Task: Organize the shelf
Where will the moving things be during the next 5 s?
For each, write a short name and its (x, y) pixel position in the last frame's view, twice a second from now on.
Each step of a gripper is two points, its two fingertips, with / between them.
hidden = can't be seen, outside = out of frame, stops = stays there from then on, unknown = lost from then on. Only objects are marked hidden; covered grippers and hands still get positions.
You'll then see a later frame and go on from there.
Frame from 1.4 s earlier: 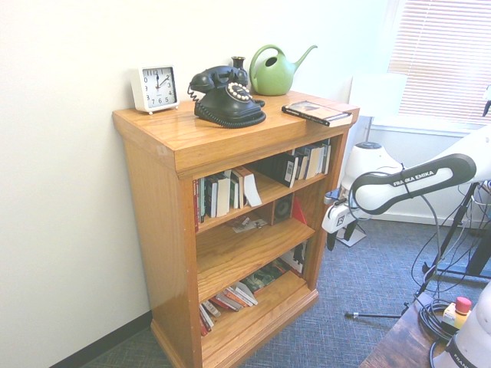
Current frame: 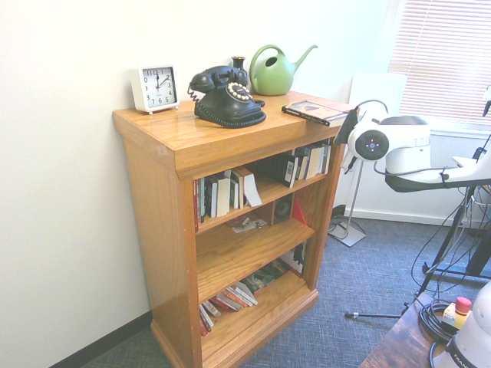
black hardcover book with pictured cover: (317, 113) (317, 113) (317, 113) (317, 113) (317, 111) (316, 109) (316, 107) (340, 118) (335, 156) (313, 168) (291, 181)
robot gripper: (355, 120)/(344, 149) (348, 117)/(338, 145) (340, 113)/(332, 141) (332, 110)/(325, 136) (332, 110)/(327, 130) (331, 111)/(328, 124) (331, 112)/(329, 117) (354, 122)/(351, 127) (350, 159)/(346, 163) (327, 169)/(323, 173) (304, 179)/(299, 183)

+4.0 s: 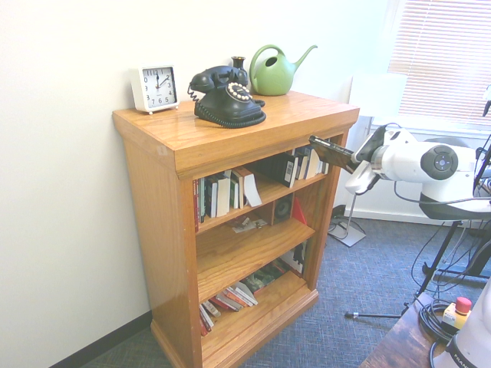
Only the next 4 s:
black hardcover book with pictured cover: (335, 156) (313, 168) (291, 181) (280, 186) (274, 186) (269, 183) (263, 182) stops
robot gripper: (350, 159)/(346, 163) (327, 169)/(323, 173) (304, 179)/(299, 183) (292, 183)/(288, 186) (285, 181)/(281, 184) (277, 178)/(272, 181) (269, 177)/(264, 181) (271, 174)/(260, 181) (276, 171)/(255, 184)

